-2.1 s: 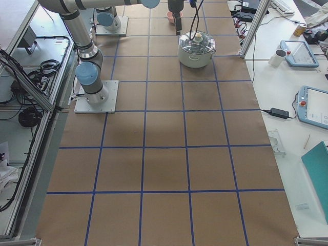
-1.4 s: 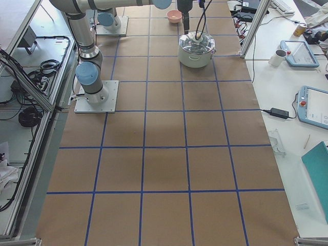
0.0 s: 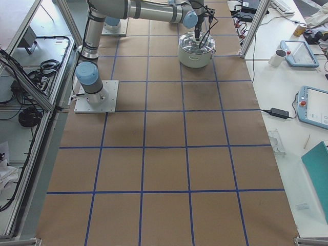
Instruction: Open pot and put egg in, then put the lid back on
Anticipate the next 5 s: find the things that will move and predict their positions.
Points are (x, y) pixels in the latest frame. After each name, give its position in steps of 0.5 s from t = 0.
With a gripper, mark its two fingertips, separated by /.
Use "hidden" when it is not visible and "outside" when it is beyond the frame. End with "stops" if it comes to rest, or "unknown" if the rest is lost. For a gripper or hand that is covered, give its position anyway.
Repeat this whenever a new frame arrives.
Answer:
glass pot lid: (197, 42) (197, 42) (197, 40) (197, 39) (197, 42) (198, 51) (198, 59) (194, 61) (191, 63) (190, 67) (190, 69)
robot's left gripper: (178, 10)/(178, 16) (176, 13)/(176, 18) (175, 14)/(175, 19) (175, 15)/(175, 20) (174, 18)/(174, 21) (175, 18)/(174, 21) (177, 10)/(177, 13) (186, 5)/(186, 8) (197, 15)/(196, 19) (196, 38)/(194, 41) (195, 47)/(193, 51)
robot's right gripper: (200, 31)/(198, 40) (199, 33)/(198, 42) (199, 35)/(198, 40) (199, 31)/(199, 36) (201, 35)/(201, 40) (201, 45)/(202, 50) (200, 49)/(202, 55) (196, 47)/(198, 53) (193, 51)/(194, 57) (192, 58)/(194, 65) (192, 59)/(194, 66)

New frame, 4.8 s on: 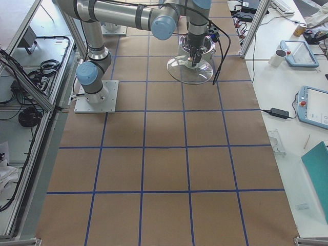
glass pot lid: (190, 70) (191, 68) (192, 65) (193, 60) (194, 53) (198, 40) (200, 36) (199, 37) (198, 38) stops
robot's left gripper: (195, 46)/(193, 49) (194, 49)/(193, 52) (195, 44)/(193, 50) (190, 32)/(188, 38) (177, 11)/(175, 17) outside/(169, 2) outside outside outside outside outside
robot's right gripper: (192, 59)/(194, 65) (193, 59)/(195, 65) (194, 56)/(196, 63) (194, 54)/(196, 61) (198, 38)/(199, 44) (201, 28)/(201, 33) (201, 27)/(200, 32) (201, 30)/(200, 36) (201, 32)/(199, 37) stops

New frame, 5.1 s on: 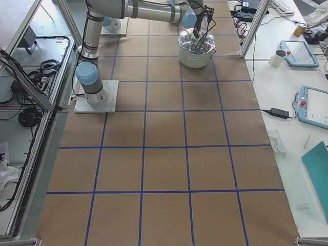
robot's right gripper: (199, 32)/(197, 38) (198, 33)/(197, 38) (198, 33)/(197, 39) (198, 34)/(196, 39) (198, 33)/(197, 39) (198, 33)/(197, 39) (199, 31)/(196, 40) (201, 29)/(200, 39) (193, 27)/(194, 38) (181, 21)/(182, 32) (180, 22)/(181, 33)

